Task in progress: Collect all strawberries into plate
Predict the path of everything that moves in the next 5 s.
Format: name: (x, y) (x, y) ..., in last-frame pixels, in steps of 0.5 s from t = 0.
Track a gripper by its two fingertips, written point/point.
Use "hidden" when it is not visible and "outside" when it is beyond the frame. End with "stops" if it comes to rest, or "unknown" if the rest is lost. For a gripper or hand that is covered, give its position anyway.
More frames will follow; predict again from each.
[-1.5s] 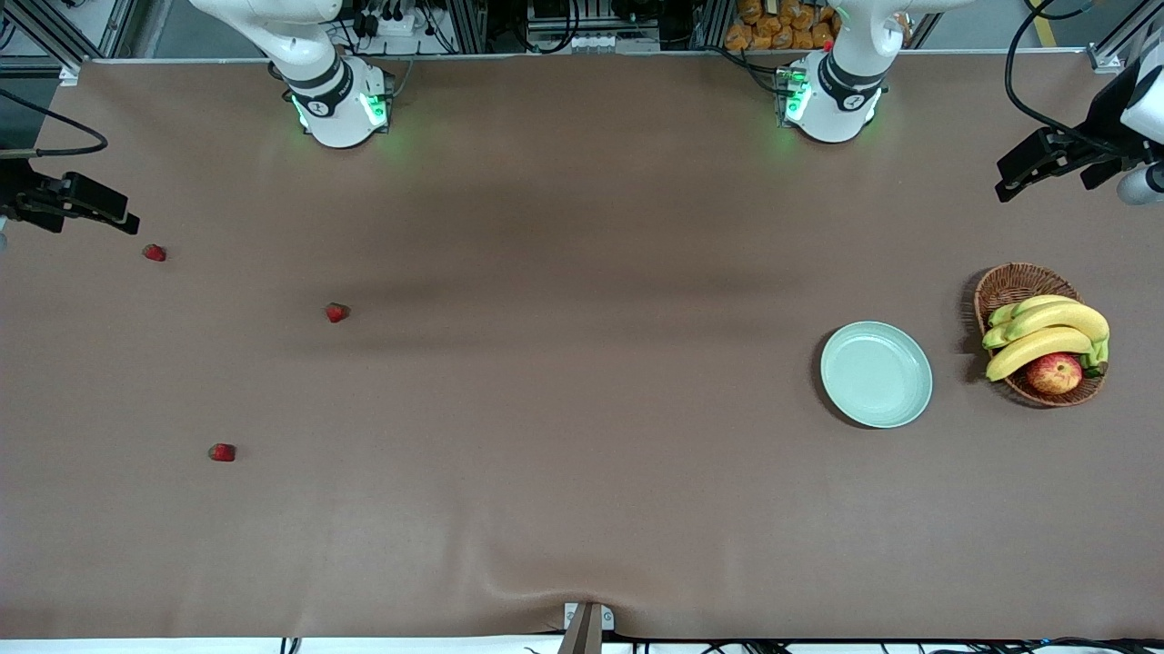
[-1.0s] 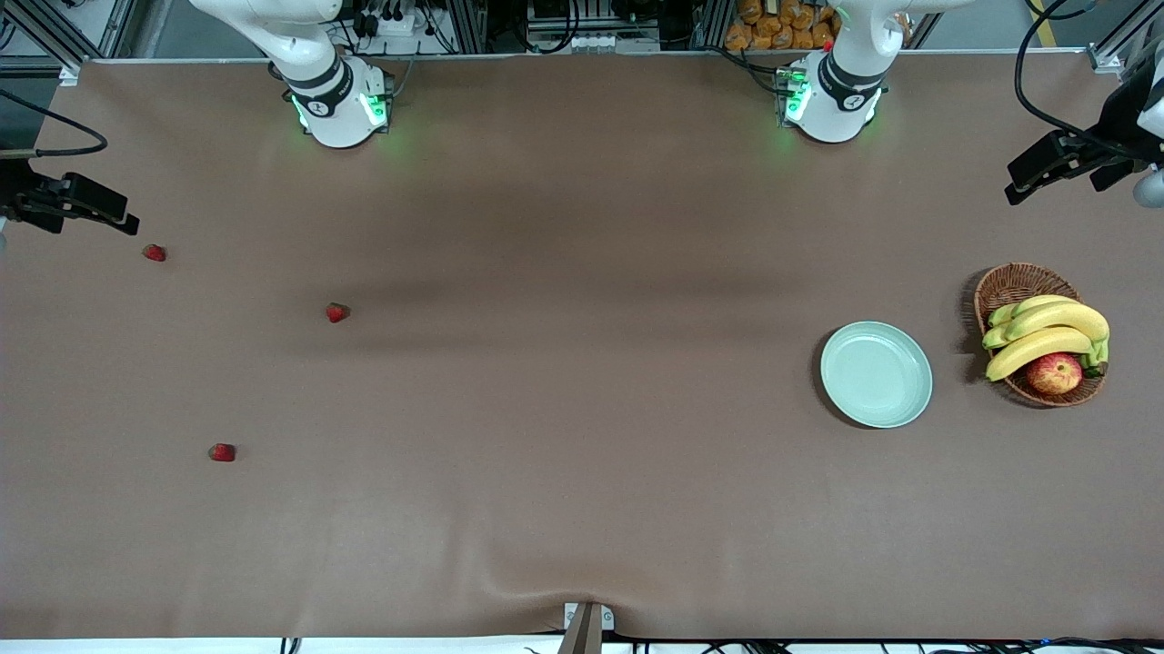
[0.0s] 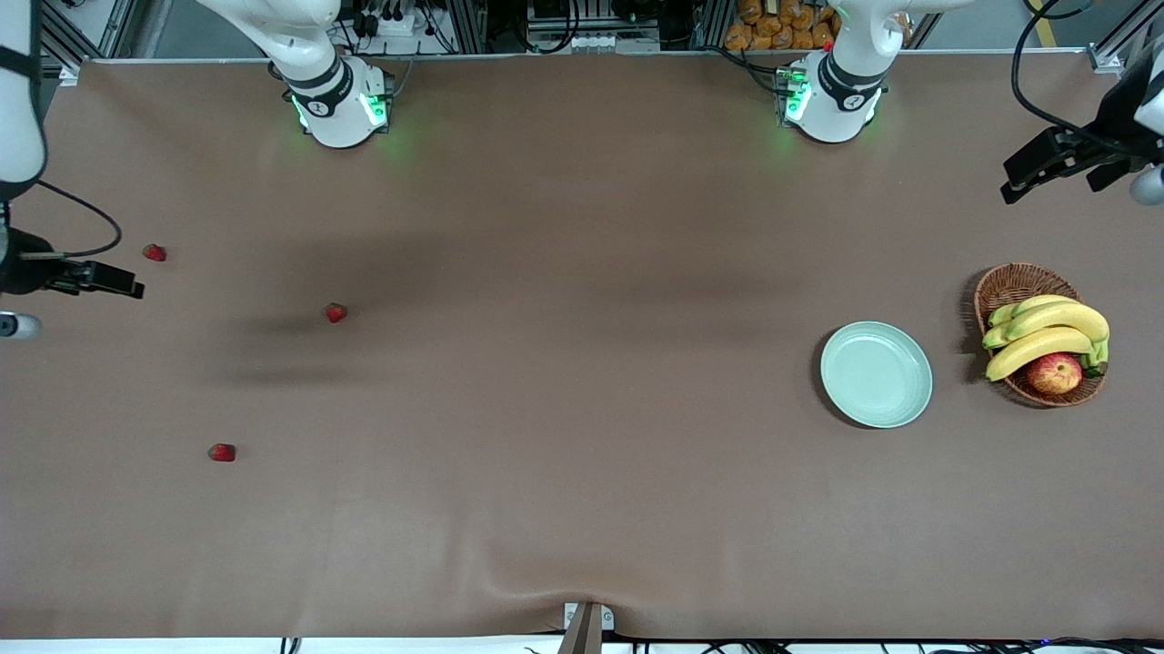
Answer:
robot's right gripper: (79, 288)/(138, 291) (54, 276)/(111, 275) (63, 274)/(118, 272) (64, 276)/(119, 274) (65, 274)/(121, 269) (78, 251)/(130, 240) (82, 246)/(130, 232) (109, 258)/(151, 240) (124, 261)/(163, 243) (130, 259)/(165, 242) (146, 255)/(159, 249)

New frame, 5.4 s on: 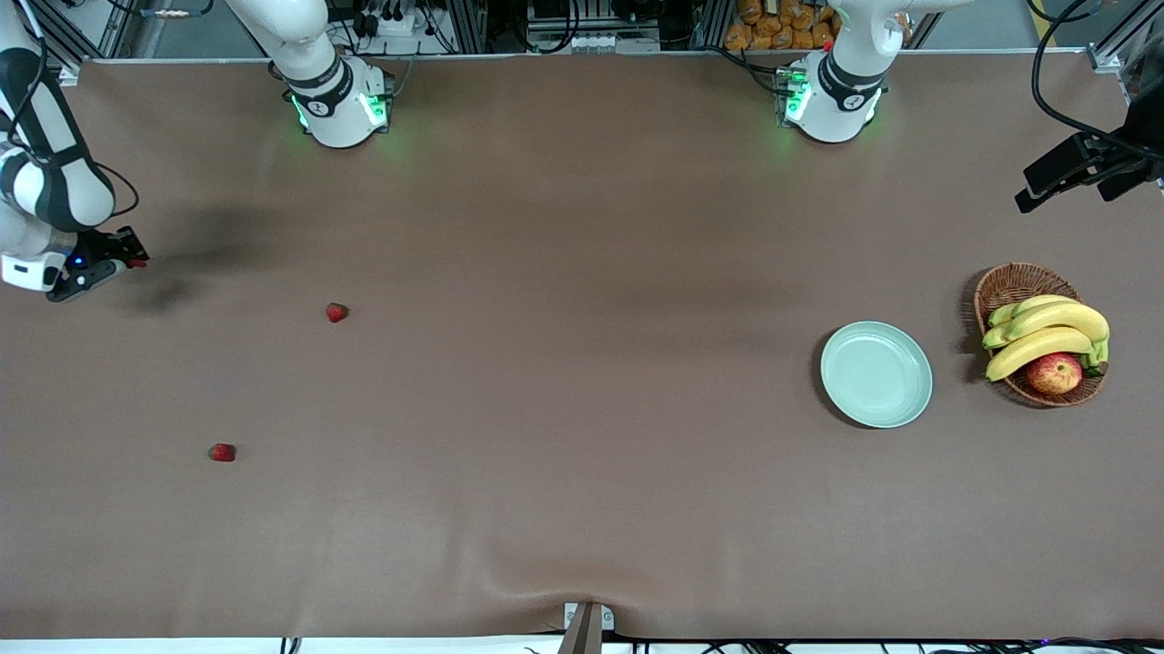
red strawberry: (136, 260) (169, 311) (202, 363) (298, 385) (463, 370) (598, 353) (617, 355) (636, 357) (646, 358) stops
robot's left gripper: (1022, 207)/(1097, 195) (1021, 209)/(1096, 197) (1020, 210)/(1095, 199) (1019, 212)/(1094, 200) (1018, 213)/(1093, 201) (1016, 215)/(1090, 204) (997, 237)/(1069, 225) (958, 280)/(1023, 269) (908, 315)/(965, 298) (786, 375)/(827, 337) (671, 385)/(700, 342)
robot's right gripper: (129, 262)/(142, 255) (102, 310)/(117, 300) (158, 375)/(174, 362) (287, 391)/(304, 380) (451, 378)/(466, 366) (591, 360)/(603, 348) (637, 357)/(649, 346) (611, 387)/(642, 361) (487, 409)/(538, 384) (363, 391)/(416, 379) (305, 338)/(357, 333)

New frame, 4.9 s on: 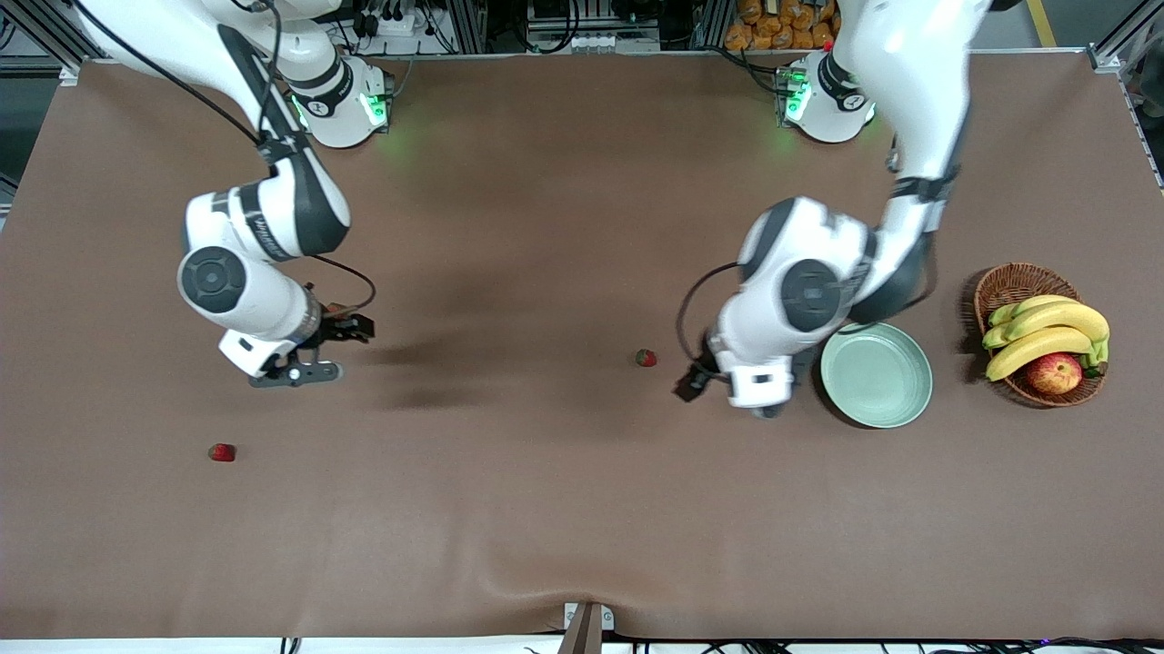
red strawberry: (646, 358) hidden hidden hidden hidden hidden hidden (888, 369) stops
red strawberry: (337, 312) (337, 312) (337, 312) (337, 312) (337, 312) (337, 312) (337, 312) (334, 312) (325, 311) (367, 294) hidden
robot's left gripper: (682, 385)/(711, 342) (627, 377)/(648, 335) (633, 375)/(653, 334) (636, 373)/(651, 338) (647, 369)/(653, 354) (711, 388)/(718, 373) (808, 375)/(818, 360) (859, 371)/(870, 357) (880, 372)/(891, 358) (865, 379)/(875, 366) (879, 394)/(899, 365)
robot's right gripper: (310, 343)/(362, 337) (291, 316)/(340, 319) (311, 304)/(355, 310) (317, 300)/(360, 307) (321, 303)/(357, 308) (316, 309)/(347, 314) (318, 308)/(348, 312) (326, 306)/(343, 309) (318, 309)/(334, 310) (344, 288)/(363, 286) (494, 282)/(512, 276)

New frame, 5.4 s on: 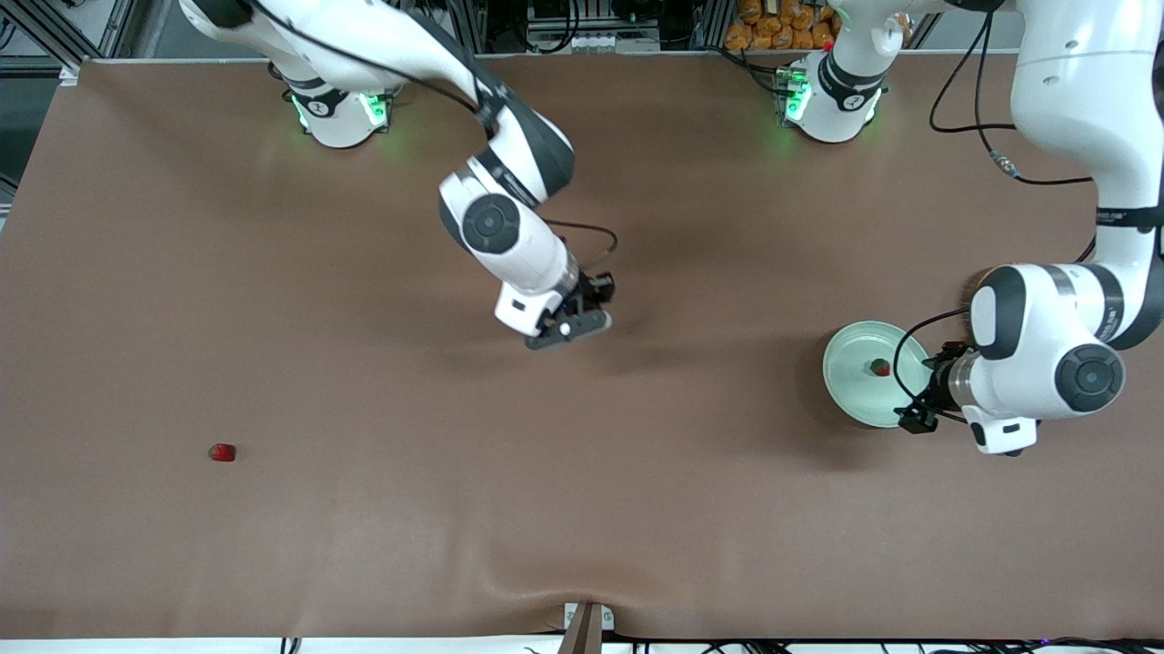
red strawberry: hidden (635, 369) (659, 373) (673, 380) (684, 385) (684, 385) (684, 385) (684, 385) (684, 385) hidden hidden
robot's left gripper: (901, 412)/(926, 367) (896, 422)/(919, 374) (874, 427)/(896, 377) (858, 424)/(882, 376) (836, 420)/(861, 373) (777, 415)/(799, 368) (726, 414)/(735, 365) (691, 404)/(698, 357) (689, 403)/(696, 356) (680, 401)/(688, 355) (680, 399)/(687, 358)
robot's right gripper: (582, 315)/(598, 309) (633, 372)/(648, 366) (651, 374)/(672, 365) (626, 399)/(671, 381) (536, 424)/(587, 408) (381, 434)/(434, 422) (260, 431)/(315, 423) (185, 445)/(236, 427) (205, 469)/(249, 435) (205, 468)/(241, 429) (215, 462)/(234, 441)

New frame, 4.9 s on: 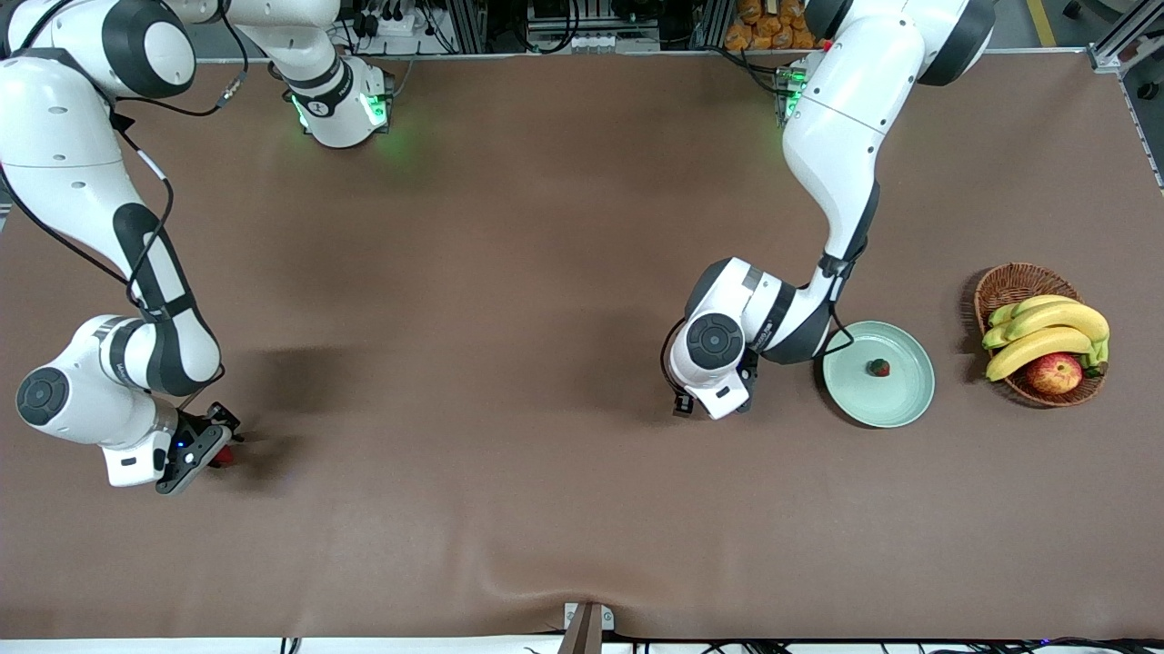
red strawberry: hidden hidden hidden hidden (860, 383) (871, 376) hidden hidden hidden hidden (909, 367)
red strawberry: (222, 456) (270, 457) (319, 457) hidden hidden (632, 355) stops
robot's left gripper: (680, 400)/(687, 356) (681, 392)/(684, 376) (718, 412)/(720, 395) (815, 406)/(820, 389) (856, 391)/(863, 375) (866, 386)/(876, 362) (869, 401)/(888, 355) (878, 406)/(896, 356) (801, 398)/(818, 346) (707, 393)/(722, 343) (666, 383)/(680, 335)
robot's right gripper: (214, 463)/(236, 439) (225, 462)/(236, 447) (290, 463)/(297, 444) (460, 442)/(463, 423) (603, 378)/(604, 361) (634, 362)/(636, 343) (628, 379)/(632, 334) (581, 408)/(590, 360) (462, 448)/(486, 396) (250, 437)/(302, 389) (93, 331)/(169, 300)

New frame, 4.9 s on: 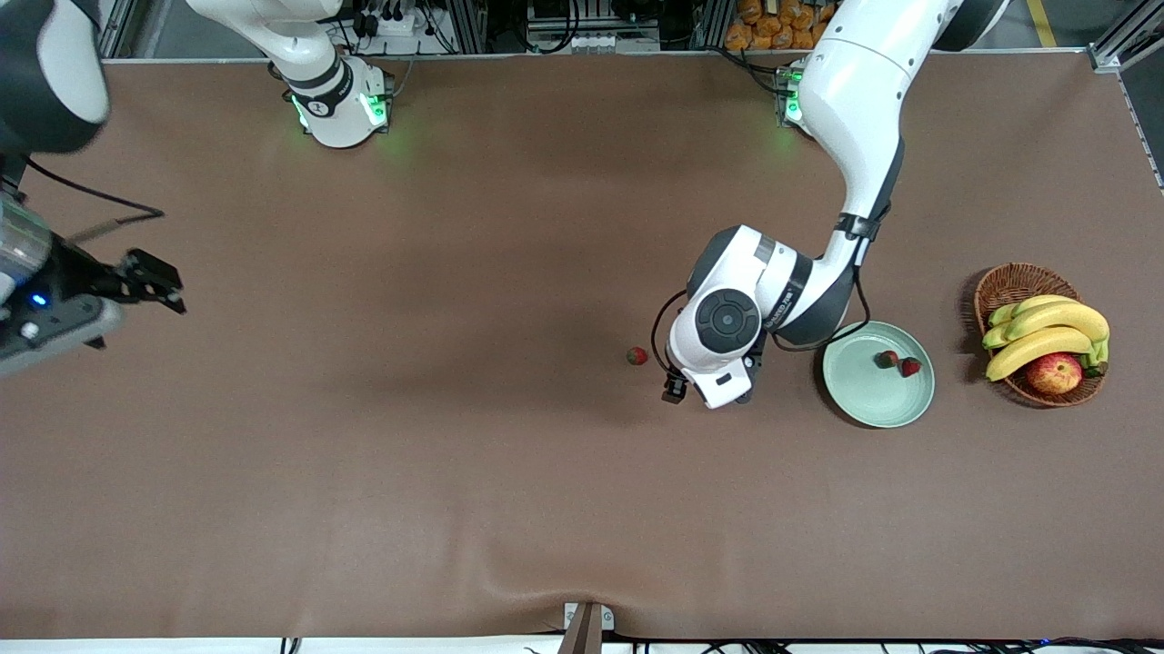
red strawberry: (635, 356) hidden hidden hidden hidden hidden hidden hidden hidden (868, 370) (855, 367)
robot's left gripper: (669, 384)/(683, 336) (628, 373)/(644, 329) (628, 376)/(643, 333) (626, 374)/(641, 331) (630, 372)/(638, 348) (666, 395)/(670, 379) (767, 412)/(771, 394) (838, 393)/(844, 376) (873, 379)/(881, 363) (863, 383)/(871, 367) (862, 402)/(881, 361)
robot's right gripper: (104, 340)/(178, 308) (59, 264)/(137, 255) (43, 215)/(116, 221) (37, 195)/(110, 200) (38, 200)/(112, 202) (28, 203)/(105, 203) (29, 204)/(106, 203) (35, 206)/(112, 203) stops

